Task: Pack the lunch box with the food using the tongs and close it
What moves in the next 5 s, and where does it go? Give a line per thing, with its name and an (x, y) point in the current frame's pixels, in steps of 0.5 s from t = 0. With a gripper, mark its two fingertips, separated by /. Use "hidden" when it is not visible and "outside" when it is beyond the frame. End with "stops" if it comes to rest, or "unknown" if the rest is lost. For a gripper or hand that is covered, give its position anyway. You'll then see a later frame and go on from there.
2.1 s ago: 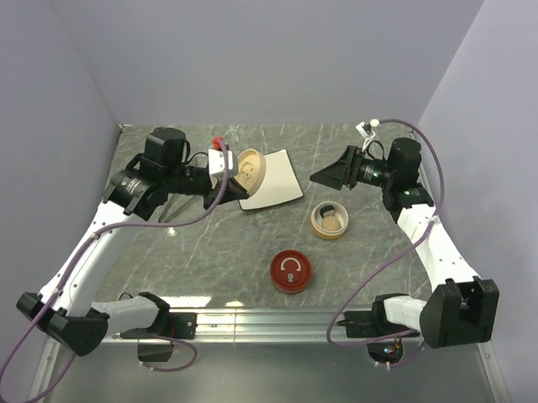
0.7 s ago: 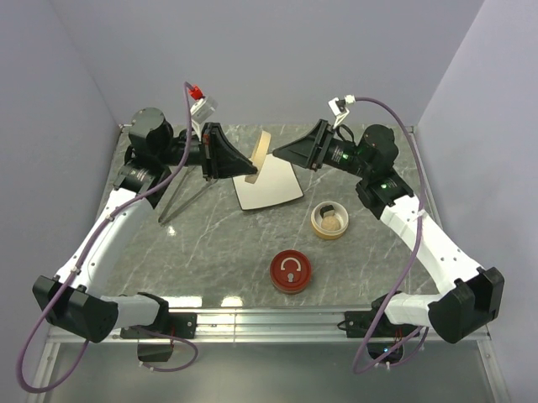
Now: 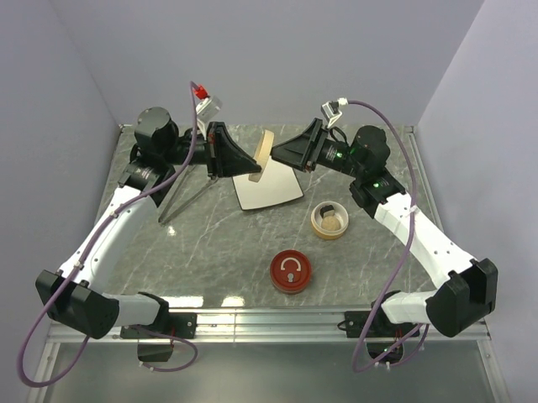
cream round lid with handle: (261, 155) (263, 155) (262, 152) (261, 148) (256, 133) (253, 126) (254, 130) (256, 134) (261, 136) (297, 152) (331, 187)
robot's left gripper: (260, 167)/(260, 167) (263, 166)/(263, 166) (264, 165)/(264, 165) (263, 160)/(263, 160) (252, 141)/(252, 141) (251, 136)/(251, 136) (252, 139)/(252, 139) (254, 143)/(254, 143) (254, 139)/(254, 148) (222, 133)/(232, 141) (207, 152)/(225, 162)
robot's right gripper: (268, 150)/(271, 155) (268, 149)/(271, 154) (268, 150)/(270, 154) (279, 152)/(283, 156) (295, 133)/(294, 138) (272, 137)/(268, 141) (263, 135)/(260, 138) (261, 133)/(259, 135) (262, 137)/(262, 137) (304, 152)/(304, 152) (335, 183)/(335, 183)

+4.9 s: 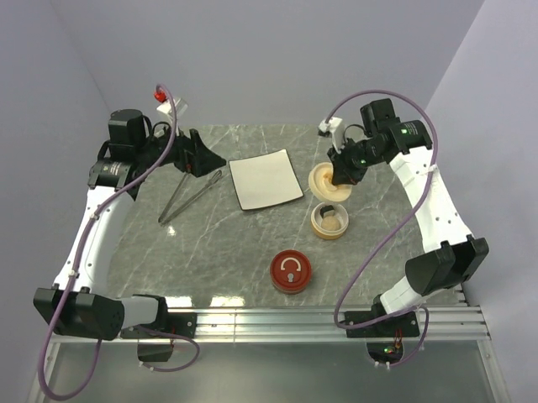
cream round lid with handle: (330, 182) (336, 207) (334, 209) (332, 215) (330, 219) stops
robot's left gripper: (207, 151)/(225, 161) (192, 156)/(214, 169) (192, 156)/(214, 167) (194, 159)/(215, 170) (194, 159)/(215, 170) (194, 161)/(215, 172) (195, 161)/(215, 172) (196, 162)/(216, 172) (196, 163)/(216, 174) stops
robot's right gripper: (333, 181)/(333, 181) (340, 209)/(340, 209) (335, 207)/(335, 207) (331, 212)/(331, 212) (332, 215)/(332, 215) stops

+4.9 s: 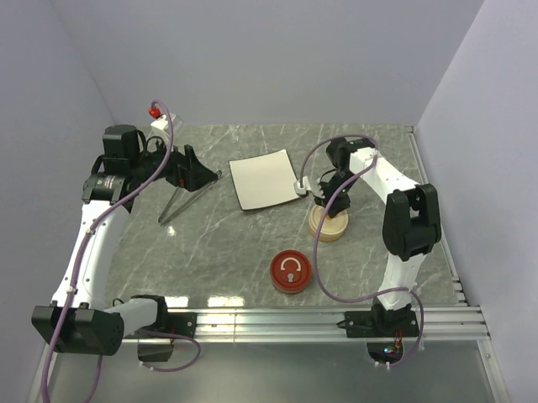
cream round lid with handle: (328, 220) (324, 223) (310, 229) (296, 224) (295, 217) (305, 217) (304, 220) (296, 222) (270, 227) (248, 245) (244, 259)
cream round lunch box container: (328, 223) (324, 227) (310, 233) (296, 229) (291, 224) (305, 223) (304, 225) (296, 226) (270, 231) (248, 249) (244, 262)
robot's left gripper: (197, 165)/(217, 175) (198, 165)/(217, 175) (196, 165)/(216, 176) (195, 165)/(216, 176) (196, 166)/(216, 177) (196, 166)/(216, 177) (196, 166)/(216, 177) (196, 166)/(216, 177) (177, 157)/(198, 161) (160, 155)/(179, 153) (161, 157)/(180, 156)
robot's right gripper: (330, 217)/(330, 217) (326, 221)/(326, 221) (310, 229)/(310, 229) (297, 223)/(297, 223) (297, 215)/(297, 215) (307, 216)/(307, 216) (305, 222)/(305, 222) (298, 220)/(298, 220) (269, 224)/(269, 224) (247, 243)/(247, 243) (244, 259)/(244, 259)

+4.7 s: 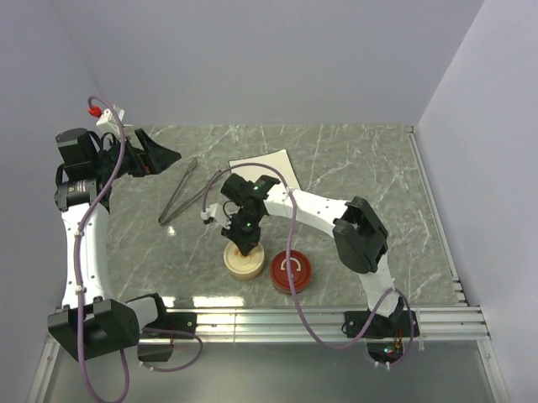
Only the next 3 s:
robot's left gripper: (160, 156)/(179, 154) (161, 158)/(180, 156) (160, 157)/(180, 156) (161, 157)/(180, 157) (162, 169)/(182, 171) (188, 192)/(211, 204) (193, 192)/(218, 204)
robot's right gripper: (244, 255)/(244, 255) (244, 258)/(244, 258) (243, 266)/(243, 259) (243, 276)/(245, 265) (242, 252)/(248, 230) (307, 210)/(325, 194) (335, 217)/(360, 211)

